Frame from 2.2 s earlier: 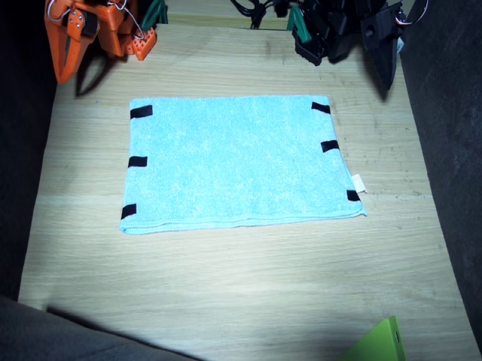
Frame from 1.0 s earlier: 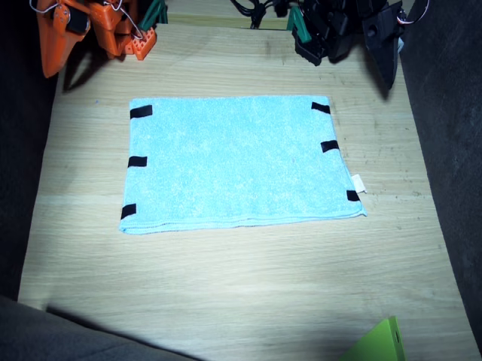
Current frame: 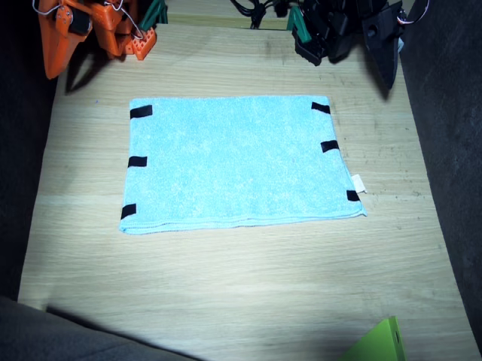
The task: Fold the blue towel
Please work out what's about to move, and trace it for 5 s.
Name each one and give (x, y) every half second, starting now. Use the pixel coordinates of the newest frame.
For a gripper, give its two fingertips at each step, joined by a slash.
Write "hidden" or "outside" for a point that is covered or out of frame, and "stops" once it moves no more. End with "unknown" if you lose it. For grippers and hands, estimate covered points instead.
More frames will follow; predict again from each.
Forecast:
left gripper: (49, 78)/(53, 77) (44, 75)/(48, 74) (75, 107)/(86, 106) (102, 131)/(118, 131) (110, 129)/(131, 131) (120, 132)/(141, 134) (122, 131)/(142, 134) (124, 135)/(139, 136) (125, 136)/(139, 136) (125, 136)/(143, 135) (124, 154)/(141, 154)
right gripper: (389, 89)/(392, 86) (380, 105)/(383, 100) (375, 115)/(378, 109) (370, 121)/(374, 115) (366, 118)/(376, 110) (362, 122)/(376, 112) (361, 120)/(375, 112) (361, 119)/(375, 111) (359, 119)/(372, 110) stops

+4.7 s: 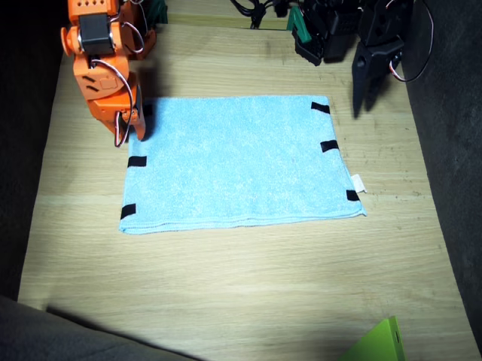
blue towel: (237, 162) (237, 162) (236, 162) (240, 158) (248, 159) (261, 158) (267, 158) (267, 157) (264, 153) stops
left gripper: (123, 140)/(141, 140) (124, 164)/(141, 163) (130, 159)/(138, 159) (147, 137)/(154, 135) (175, 144)/(181, 142) (199, 135)/(203, 132) (213, 127)/(218, 123) (221, 138)/(225, 135) (234, 123)/(239, 115) (230, 101)/(236, 91) (192, 133)/(203, 128)
right gripper: (355, 117)/(368, 109) (356, 120)/(369, 112) (359, 119)/(371, 111) (356, 120)/(369, 112) (354, 122)/(367, 114) (351, 124)/(364, 117) (351, 124)/(364, 117) (350, 123)/(363, 116) (351, 123)/(363, 116) (346, 124)/(360, 117) (334, 131)/(355, 125)

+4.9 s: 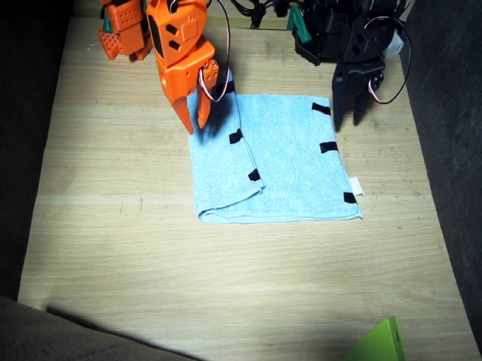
blue towel: (264, 153) (264, 153) (264, 153) (263, 154) (260, 155) (256, 155) (247, 154) (238, 153) (230, 152) (228, 152) (224, 151)
left gripper: (191, 133)/(202, 128) (195, 134)/(206, 128) (192, 139)/(203, 133) (188, 142)/(198, 137) (177, 150)/(186, 145) (163, 159)/(171, 155) (159, 160)/(168, 156) (155, 161)/(164, 158) (151, 162)/(161, 159) (148, 160)/(157, 157) (146, 162)/(155, 159)
right gripper: (337, 130)/(356, 124) (326, 134)/(348, 127) (324, 137)/(345, 128) (321, 137)/(335, 130) (314, 134)/(325, 129) (303, 128)/(314, 125) (280, 117)/(290, 116) (256, 105)/(266, 108) (232, 92)/(240, 99) (213, 105)/(220, 113) (203, 99)/(209, 106)

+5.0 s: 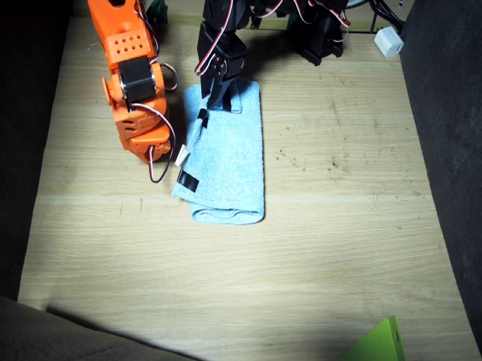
left gripper: (146, 162)/(155, 159) (135, 162)/(143, 160) (124, 161)/(133, 161) (114, 161)/(123, 161) (115, 160)/(124, 161) (118, 159)/(126, 161) (103, 160)/(111, 163) (97, 162)/(105, 165) (92, 151)/(100, 154) (87, 135)/(93, 136) (82, 120)/(87, 117)
right gripper: (203, 99)/(209, 106) (216, 118)/(222, 122) (228, 133)/(233, 134) (237, 141)/(243, 141) (248, 133)/(253, 134) (243, 113)/(248, 114) (218, 100)/(223, 103) (205, 83)/(210, 85) (216, 82)/(221, 82) (301, 105)/(304, 103) (385, 128)/(388, 124)

